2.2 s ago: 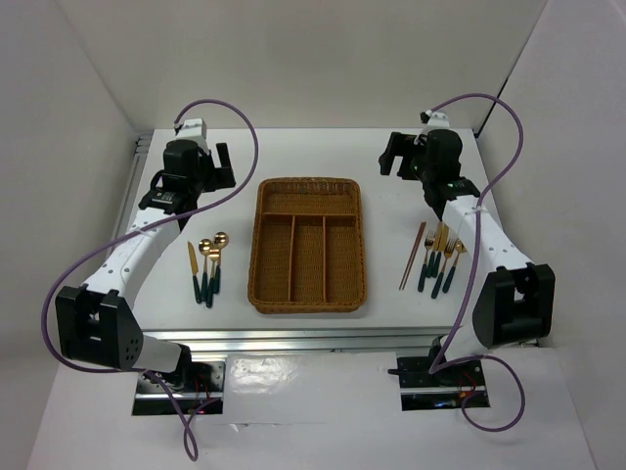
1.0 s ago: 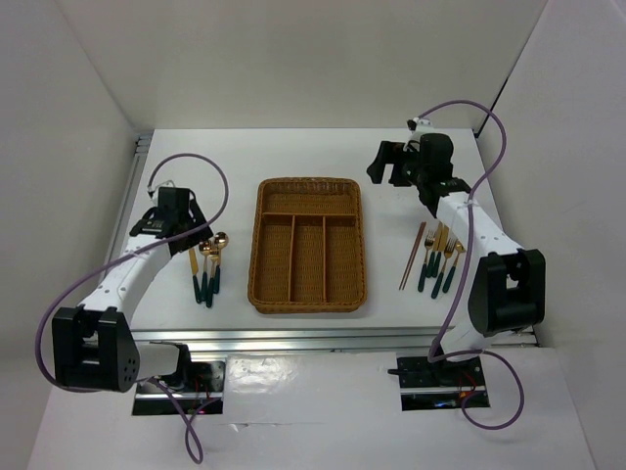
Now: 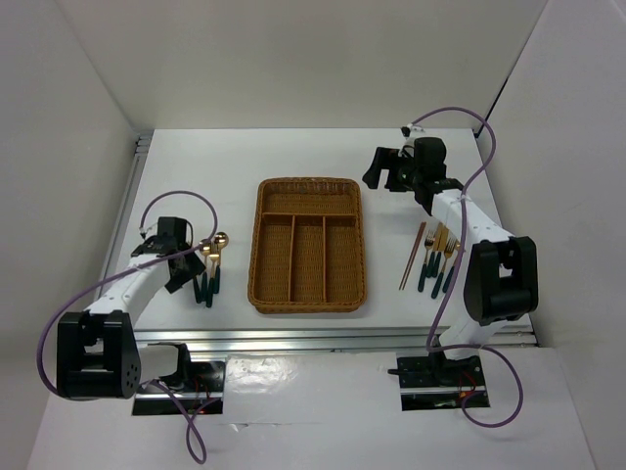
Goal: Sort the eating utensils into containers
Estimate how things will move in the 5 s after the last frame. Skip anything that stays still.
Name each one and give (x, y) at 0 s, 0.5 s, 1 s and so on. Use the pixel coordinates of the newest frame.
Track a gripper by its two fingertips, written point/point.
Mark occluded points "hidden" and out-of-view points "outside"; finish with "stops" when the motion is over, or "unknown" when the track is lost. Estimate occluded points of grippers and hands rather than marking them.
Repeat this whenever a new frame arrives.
gold knife with green handle: (195, 272) (193, 273) (190, 273) (184, 272) (186, 265) (216, 258) (247, 250) (271, 244) (273, 253) (274, 258) (274, 258)
robot's left gripper: (179, 286)/(197, 272) (180, 291)/(197, 278) (183, 288)/(194, 280) (185, 284)/(191, 280) (182, 270)/(188, 265) (224, 232)/(231, 230) (265, 244)/(272, 243) (267, 255)/(274, 254) (266, 260)/(276, 259) (257, 248)/(280, 245) (207, 238)/(233, 228)
robot's right gripper: (364, 177)/(391, 179) (364, 178)/(390, 180) (364, 179)/(390, 180) (364, 178)/(391, 180) (365, 178)/(392, 180) (373, 175)/(401, 182) (383, 187)/(412, 197) (385, 193)/(414, 203) (385, 194)/(413, 205) (387, 193)/(416, 204) (395, 205)/(424, 217)

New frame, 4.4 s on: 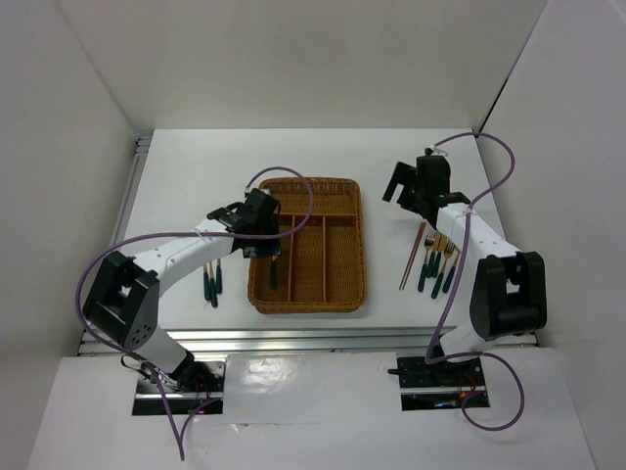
gold spoon with green handle: (204, 270) (204, 270) (204, 270) (204, 270) (203, 271) (198, 265) (193, 259) (237, 243) (304, 234) (312, 247) (306, 258)
robot's left gripper: (260, 254)/(278, 252) (219, 230)/(244, 222) (188, 273)/(209, 260) (189, 282)/(205, 271) (191, 288)/(207, 279) (195, 283)/(203, 278) (191, 280)/(198, 276) (229, 241)/(237, 238) (301, 246)/(308, 246) (309, 259)/(316, 259) (302, 261)/(317, 260)
robot's right gripper: (386, 193)/(415, 205) (393, 205)/(422, 216) (398, 209)/(427, 221) (396, 212)/(424, 224) (395, 215)/(423, 226) (395, 215)/(423, 227) (395, 215)/(423, 227) (397, 213)/(425, 226) (403, 218)/(431, 232) stops

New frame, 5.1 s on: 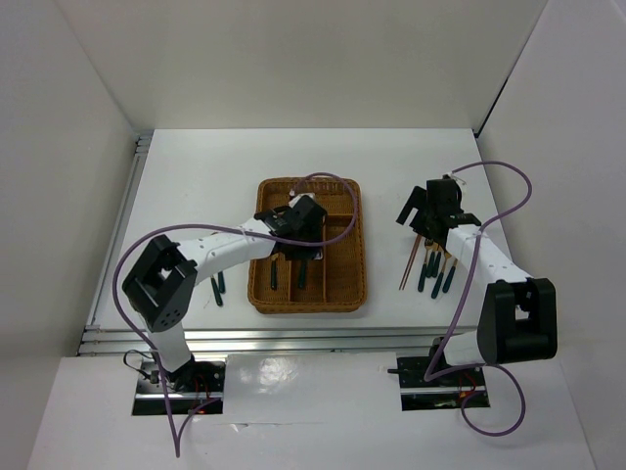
gold spoon with green handle: (219, 262) (219, 262) (219, 262) (219, 262) (219, 262) (219, 261) (220, 259) (227, 239) (258, 234) (301, 242) (310, 251)
robot's left gripper: (302, 257)/(320, 256) (243, 227)/(266, 220) (207, 265)/(229, 255) (212, 270)/(230, 263) (213, 273)/(228, 267) (215, 271)/(225, 267) (217, 268)/(224, 266) (217, 248)/(224, 246) (268, 237)/(275, 236) (302, 250)/(309, 249) (304, 260)/(311, 260)

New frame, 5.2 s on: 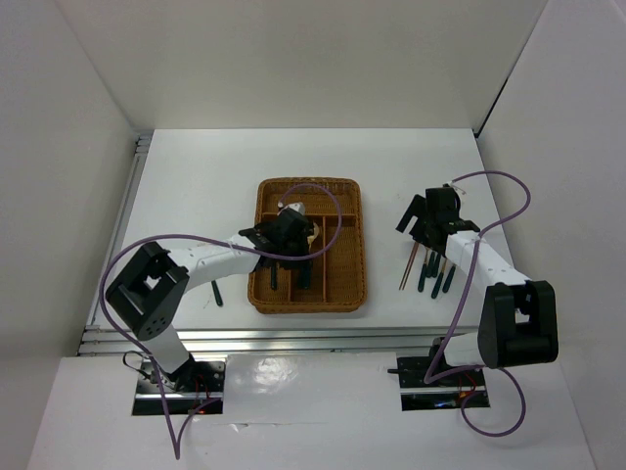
gold fork with green handle: (211, 275) (211, 275) (211, 275) (211, 275) (211, 275) (211, 275) (212, 273) (213, 268) (230, 233) (307, 232) (337, 242)
robot's left gripper: (305, 264)/(312, 263) (304, 259)/(316, 258) (278, 225)/(304, 222) (205, 271)/(236, 256) (204, 294)/(228, 280) (207, 294)/(225, 284) (211, 288)/(220, 283) (212, 286)/(219, 282) (227, 241)/(234, 239) (306, 243)/(314, 243) (335, 253)/(342, 252)

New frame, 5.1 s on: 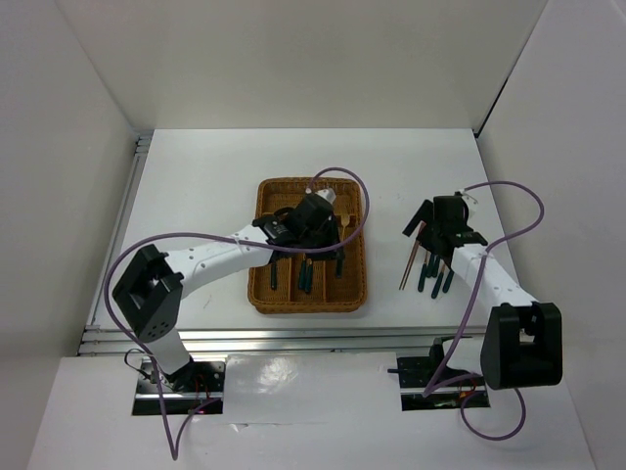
gold fork with green handle: (341, 245) (339, 252) (343, 259) stops
robot's left gripper: (337, 256)/(344, 255) (335, 264)/(342, 263) (333, 266)/(350, 265) (328, 236)/(353, 237) (294, 209)/(318, 206) (290, 215)/(314, 212) (286, 212)/(310, 209) (287, 213)/(310, 210) (283, 214)/(307, 211) stops
robot's right gripper: (410, 230)/(437, 248) (409, 230)/(435, 248) (407, 237)/(432, 254) (406, 254)/(425, 268) (407, 265)/(423, 279) (411, 262)/(428, 277) (412, 265)/(429, 278) (416, 266)/(433, 280) (416, 272)/(430, 282) (413, 271)/(422, 277) (413, 272)/(418, 277)

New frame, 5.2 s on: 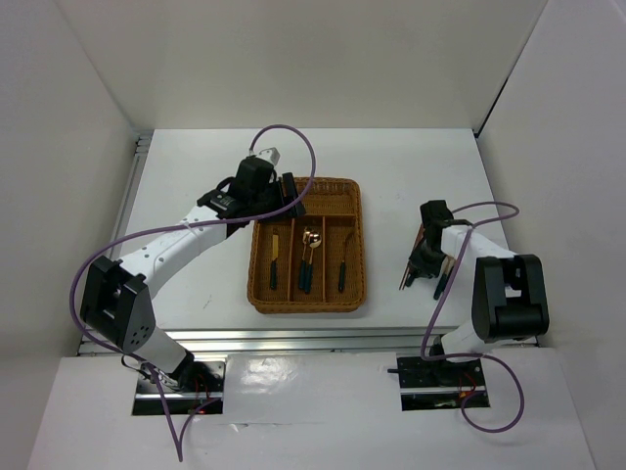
gold fork with green handle: (424, 259) (419, 217) (365, 223) (342, 245) (335, 261) stops
robot's left gripper: (282, 214)/(305, 210) (277, 213)/(300, 209) (241, 202)/(264, 194) (232, 208)/(255, 199) (230, 207)/(253, 198) (228, 207)/(253, 198) (229, 208)/(254, 199) (230, 211)/(255, 201) stops
robot's right gripper: (413, 272)/(417, 275) (416, 228)/(420, 231) (352, 240)/(357, 241) (335, 270)/(340, 271) (330, 271)/(345, 272) (363, 218)/(394, 231) (415, 245)/(433, 260) (421, 251)/(438, 263) (421, 258)/(436, 268) (422, 264)/(433, 271) (425, 258)/(429, 261)

